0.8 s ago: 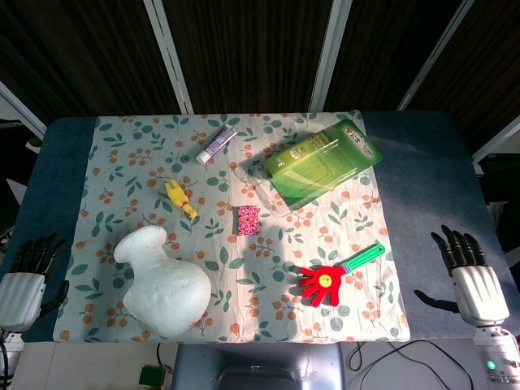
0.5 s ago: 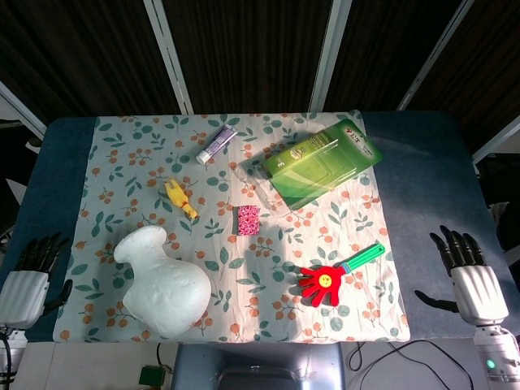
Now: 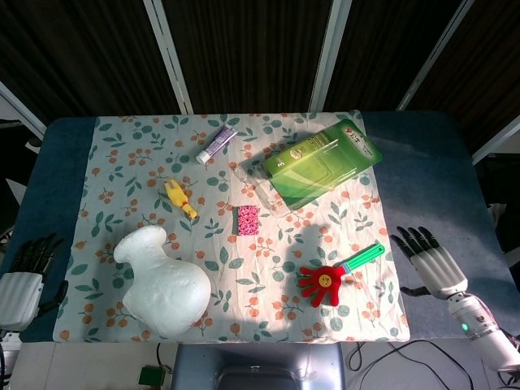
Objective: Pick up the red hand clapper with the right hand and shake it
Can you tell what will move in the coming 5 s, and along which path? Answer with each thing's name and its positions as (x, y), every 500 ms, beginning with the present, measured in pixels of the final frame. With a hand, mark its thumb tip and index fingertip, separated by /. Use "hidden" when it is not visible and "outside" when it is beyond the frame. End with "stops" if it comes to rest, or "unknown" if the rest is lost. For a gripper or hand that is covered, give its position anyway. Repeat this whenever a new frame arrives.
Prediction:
red hand clapper with green handle: (335, 275) (335, 275) (335, 275) (334, 275) (335, 274) (330, 271) (324, 267) (319, 267) (316, 266) (319, 251) (344, 226)
right robot hand: (401, 288)/(391, 236) (377, 262)/(367, 239) (353, 271)/(342, 253) (351, 273)/(341, 257) (350, 271)/(341, 258) (347, 267)/(340, 255) (343, 266)/(338, 254) (344, 266)/(338, 255) (345, 266)/(339, 255) (345, 257)/(340, 245) (355, 240)/(355, 224)

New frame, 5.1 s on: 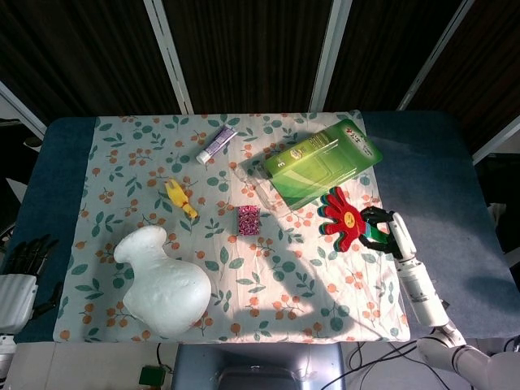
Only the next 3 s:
red hand clapper with green handle: (353, 223) (339, 248) (359, 236) (344, 251) (342, 252) (340, 256) (343, 263)
right robot hand: (360, 236)/(361, 219) (354, 254)/(350, 243) (370, 245)/(366, 229) (360, 256)/(355, 243) (358, 257)/(353, 245) (357, 260)/(353, 241) (368, 279)/(363, 235)

